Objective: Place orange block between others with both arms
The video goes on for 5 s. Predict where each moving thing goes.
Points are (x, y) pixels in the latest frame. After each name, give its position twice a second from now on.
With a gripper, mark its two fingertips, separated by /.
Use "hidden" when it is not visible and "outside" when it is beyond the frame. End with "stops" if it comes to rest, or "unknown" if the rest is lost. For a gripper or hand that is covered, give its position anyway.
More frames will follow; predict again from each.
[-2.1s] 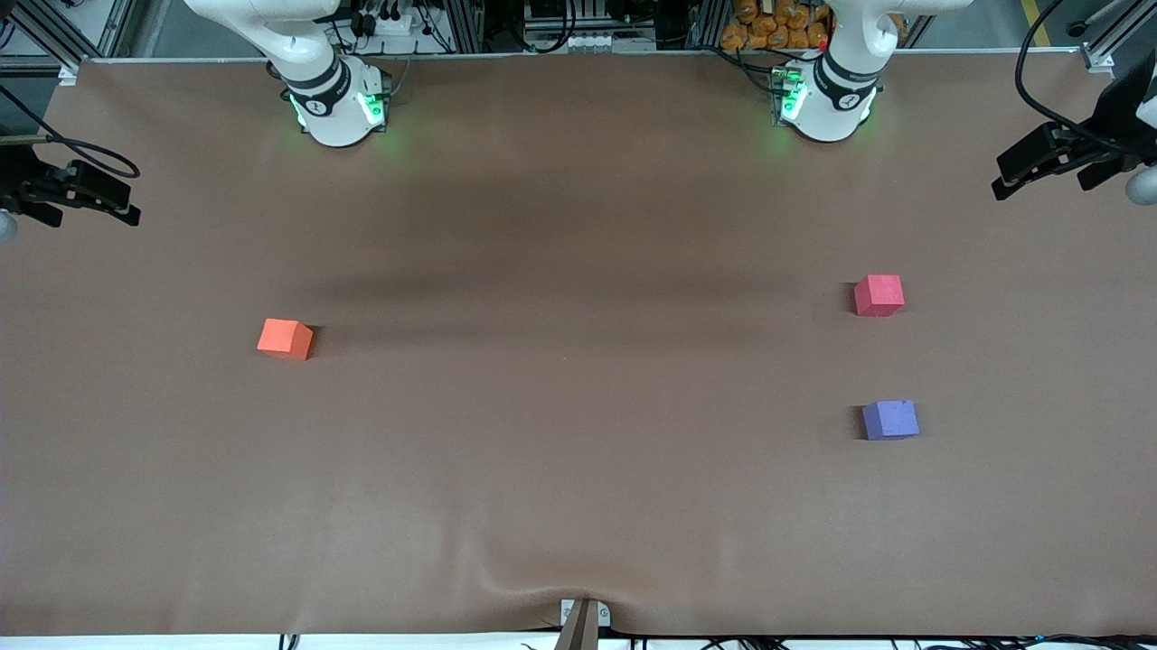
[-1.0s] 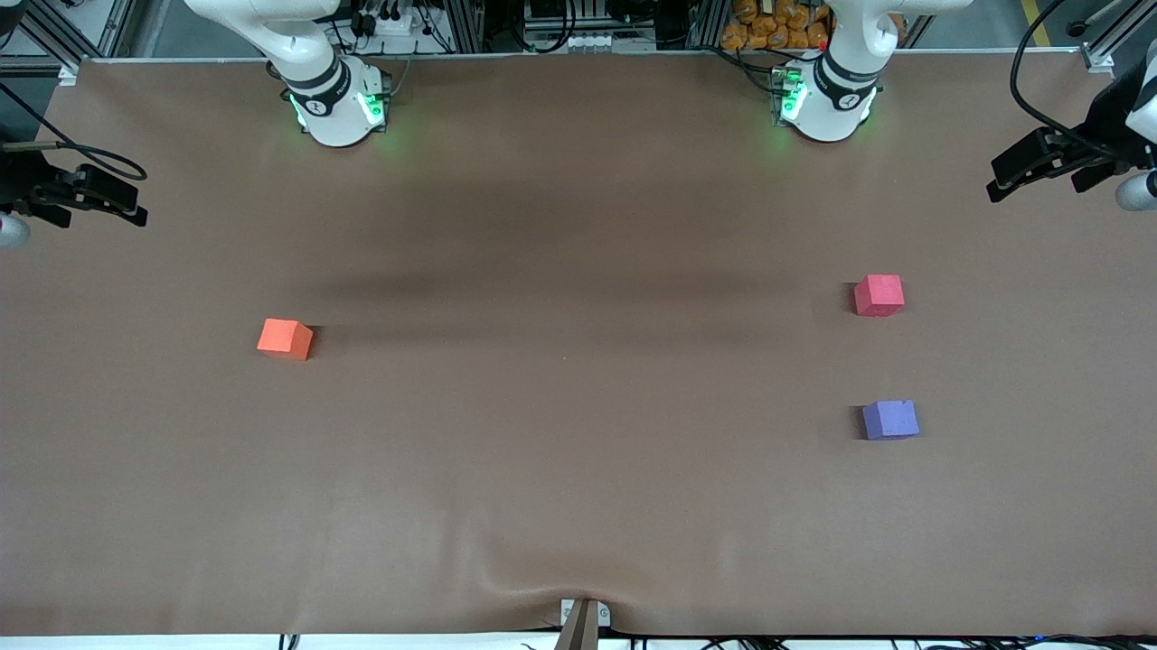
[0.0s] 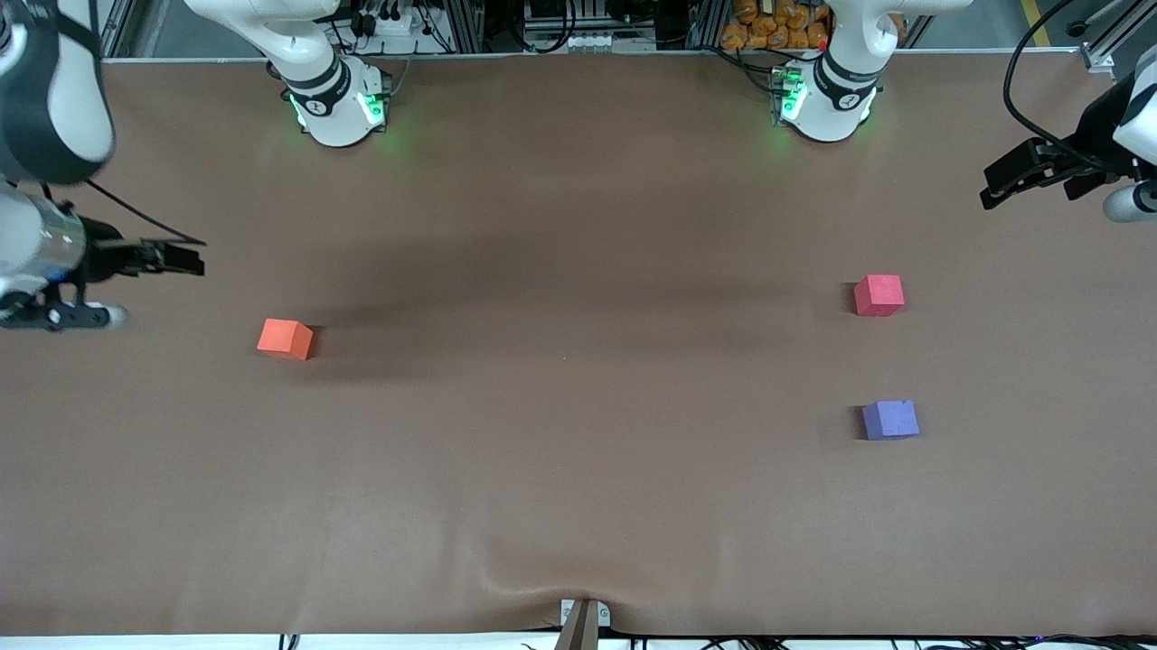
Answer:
orange block: (284, 339) (284, 339) (284, 339) (284, 339) (288, 345) (317, 363) (374, 377) (467, 372) (524, 365) (544, 363) (564, 360)
robot's right gripper: (138, 269)/(199, 268) (204, 312)/(257, 311) (246, 330)/(293, 330) (258, 334)/(303, 334) (272, 337)/(300, 337) (298, 361)/(327, 358) (356, 375)/(387, 367) (445, 361)/(477, 356) (524, 356)/(554, 355) (551, 347)/(579, 345) (553, 350)/(583, 348)

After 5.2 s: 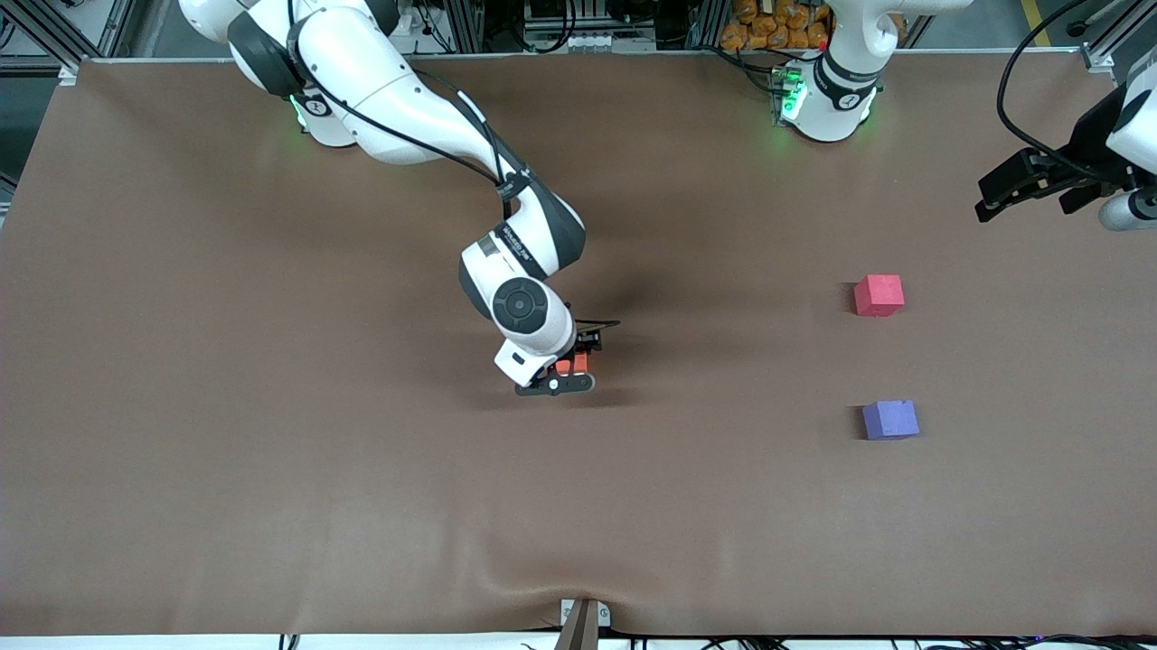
orange block: (571, 359) (570, 358) (569, 358) (569, 358) (569, 358) (569, 358) (569, 358) (569, 358) (569, 358) (570, 359) (618, 375)
robot's left gripper: (982, 216)/(1059, 207) (981, 216)/(1059, 207) (974, 218)/(1050, 210) (882, 247)/(955, 246) (706, 298)/(769, 295) (577, 341)/(631, 341) (551, 361)/(600, 360) (546, 362)/(594, 361) (545, 360)/(592, 359) (552, 362)/(584, 361) (580, 385)/(609, 381)
robot's right gripper: (551, 353)/(586, 349) (542, 355)/(589, 350) (482, 366)/(535, 363) (419, 366)/(472, 365) (315, 349)/(369, 349) (235, 318)/(290, 317) (175, 277)/(237, 274) (67, 233)/(142, 230) (36, 219)/(113, 222) (69, 218)/(146, 222) (83, 223)/(157, 226)

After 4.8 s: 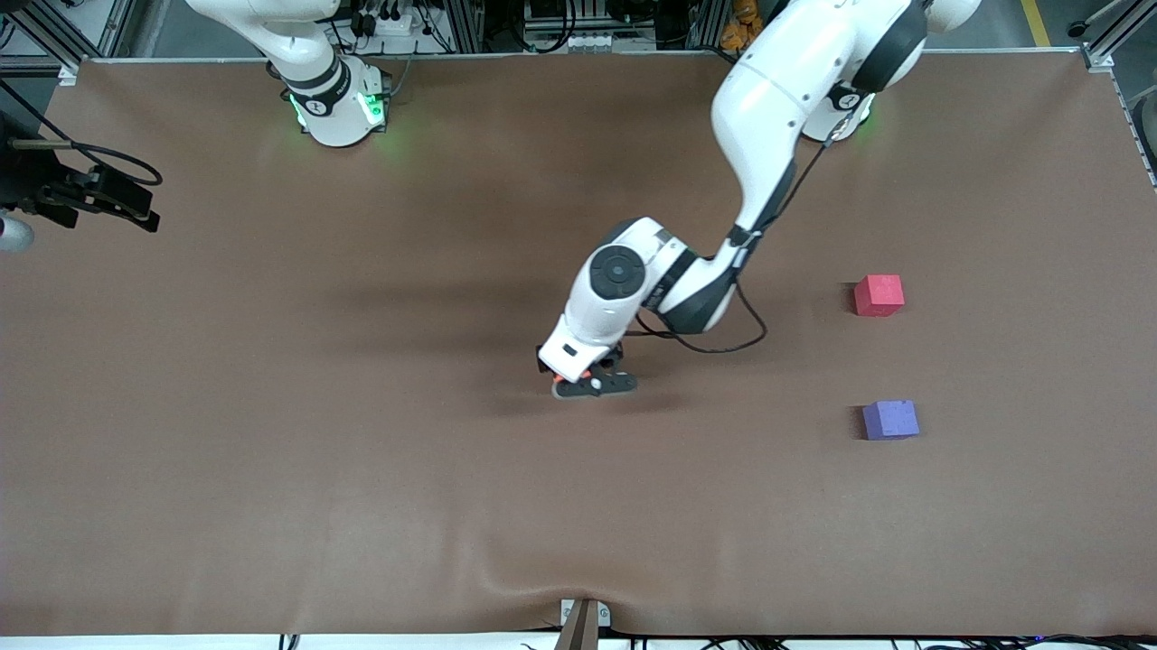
orange block: (571, 363) (714, 393) (852, 386) (893, 365) (888, 361) stops
robot's left gripper: (555, 373)/(583, 370) (708, 400)/(741, 395) (836, 390)/(867, 389) (879, 367)/(909, 369) (875, 361)/(903, 363) (868, 362)/(896, 364) (866, 363)/(895, 365) (865, 367)/(912, 370) (924, 369)/(979, 370) (993, 313)/(1060, 309) (990, 283)/(1062, 280)

